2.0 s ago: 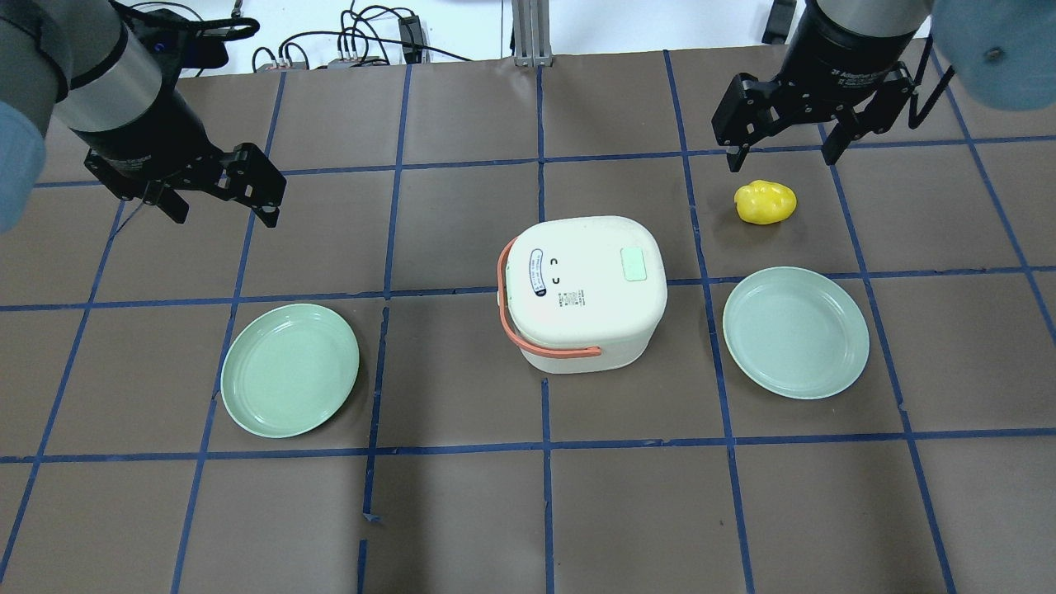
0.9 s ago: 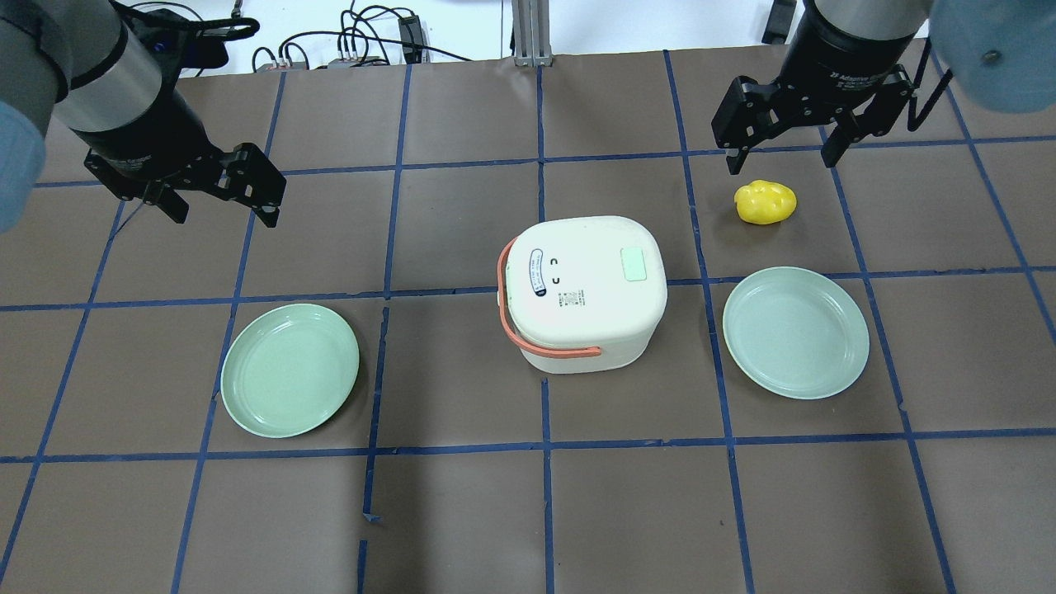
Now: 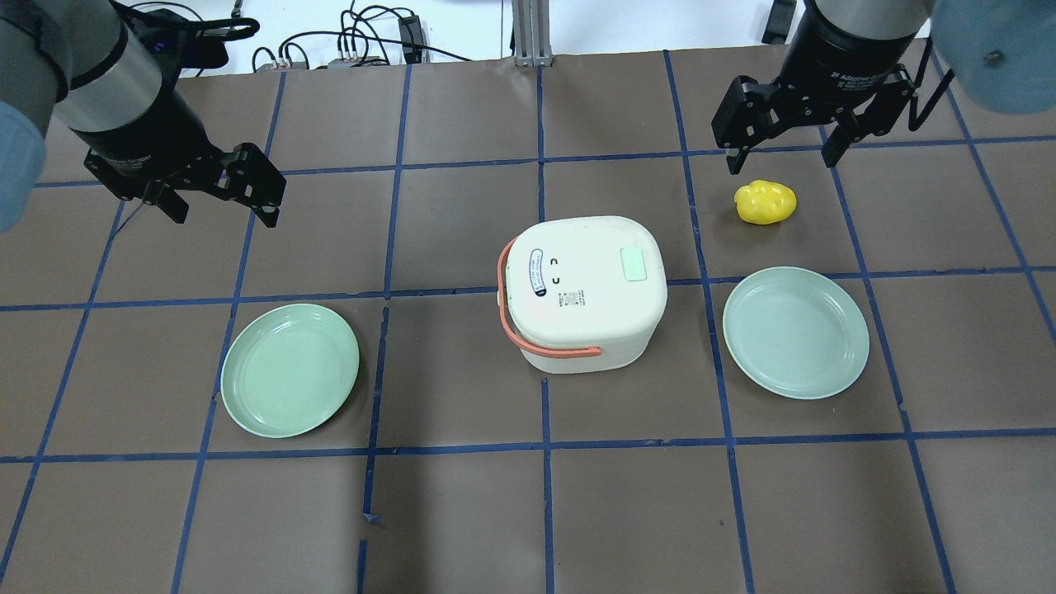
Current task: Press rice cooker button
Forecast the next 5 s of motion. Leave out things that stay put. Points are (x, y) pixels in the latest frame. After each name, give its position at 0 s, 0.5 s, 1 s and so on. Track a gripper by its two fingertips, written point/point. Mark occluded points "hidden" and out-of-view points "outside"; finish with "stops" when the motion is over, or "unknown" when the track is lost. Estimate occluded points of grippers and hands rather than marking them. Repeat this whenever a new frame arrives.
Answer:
robot's right gripper: (735, 166)/(823, 160) (735, 168)/(823, 161) (736, 169)/(822, 162) (739, 183)/(771, 182) (682, 225)/(688, 225) (642, 249)/(643, 249) (633, 263)/(634, 263) stops

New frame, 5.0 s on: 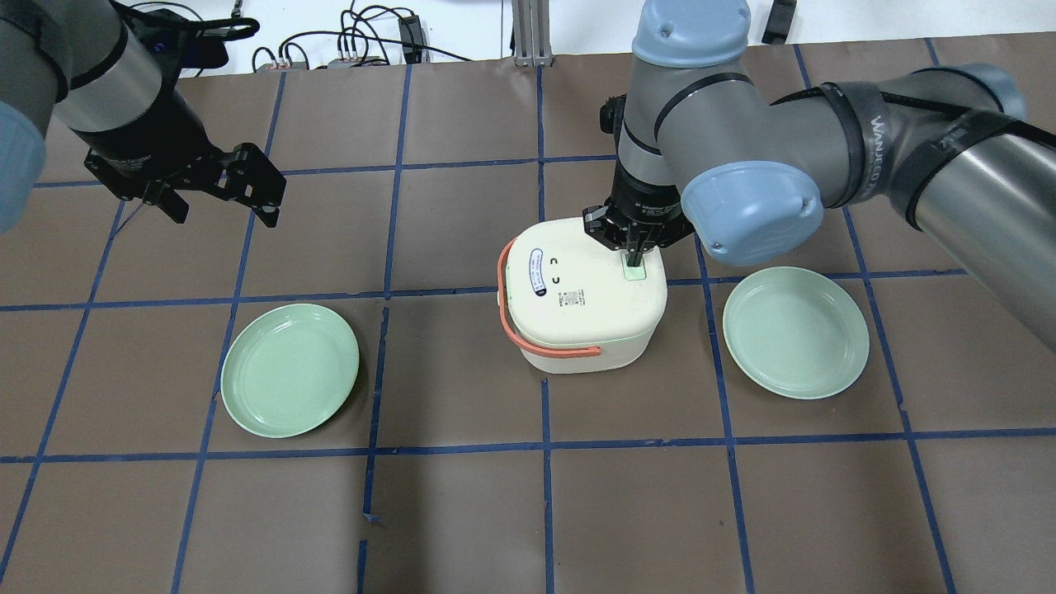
white rice cooker lid: (586, 279) (586, 279) (586, 279) (586, 278) (584, 269) (553, 252) (515, 244) stops
robot's right gripper: (633, 259)/(634, 259) (633, 260)/(634, 260) (631, 260)/(633, 260) (629, 251)/(636, 250) (633, 221)/(655, 221) (661, 181)/(703, 181) (759, 143)/(812, 140) (772, 148)/(853, 144) (752, 157)/(844, 157) (737, 152)/(827, 150) (737, 151)/(826, 149)

